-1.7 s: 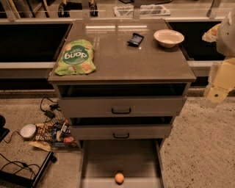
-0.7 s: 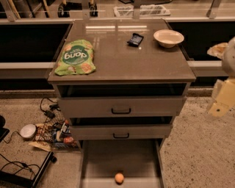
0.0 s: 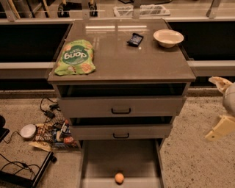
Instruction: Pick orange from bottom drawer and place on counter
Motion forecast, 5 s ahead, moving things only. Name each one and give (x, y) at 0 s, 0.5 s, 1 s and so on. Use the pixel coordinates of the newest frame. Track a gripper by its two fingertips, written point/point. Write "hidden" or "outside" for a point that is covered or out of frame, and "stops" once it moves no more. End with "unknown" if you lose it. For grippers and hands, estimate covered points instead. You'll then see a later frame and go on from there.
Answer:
robot gripper: (205, 138)/(210, 79) (200, 141)/(211, 88) (191, 149)/(205, 101) (180, 161)/(195, 116) (169, 172)/(185, 131) (158, 178)/(176, 140) (151, 180)/(166, 142) (141, 182)/(152, 146) (129, 185)/(140, 151) (125, 186)/(135, 154) (121, 187)/(130, 157)

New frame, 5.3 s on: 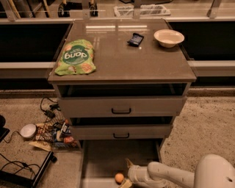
orange: (119, 178) (119, 178) (119, 178) (119, 178) (119, 177) (119, 177) (120, 176) (126, 174) (136, 169) (148, 162) (159, 149)
robot gripper: (118, 187)/(126, 159) (117, 187)/(124, 160) (116, 187)/(123, 163) (116, 184)/(119, 169) (116, 182)/(119, 169) (116, 182)/(118, 169) (117, 183)/(119, 170) (123, 181)/(124, 167) (132, 176)/(133, 162) (143, 169)/(145, 155) (153, 156)/(156, 141)

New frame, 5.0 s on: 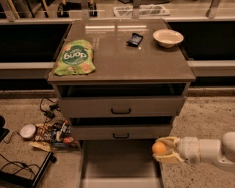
orange: (159, 149) (163, 136) (164, 131) (167, 111) (171, 78) (165, 60) (153, 49) (147, 52) (145, 58) stops
robot gripper: (153, 156)/(156, 141) (157, 142)/(161, 128) (157, 138)/(162, 123) (159, 117)/(165, 104) (161, 84)/(169, 72) (155, 65)/(163, 55) (144, 54)/(153, 45) (139, 56)/(147, 48) (137, 62)/(145, 55) stops

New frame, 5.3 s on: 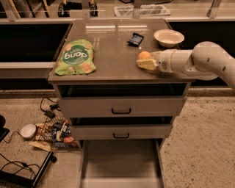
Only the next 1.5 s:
robot gripper: (137, 63)/(145, 55) (134, 63)/(150, 48) (132, 62)/(155, 40) (148, 47)/(169, 21)

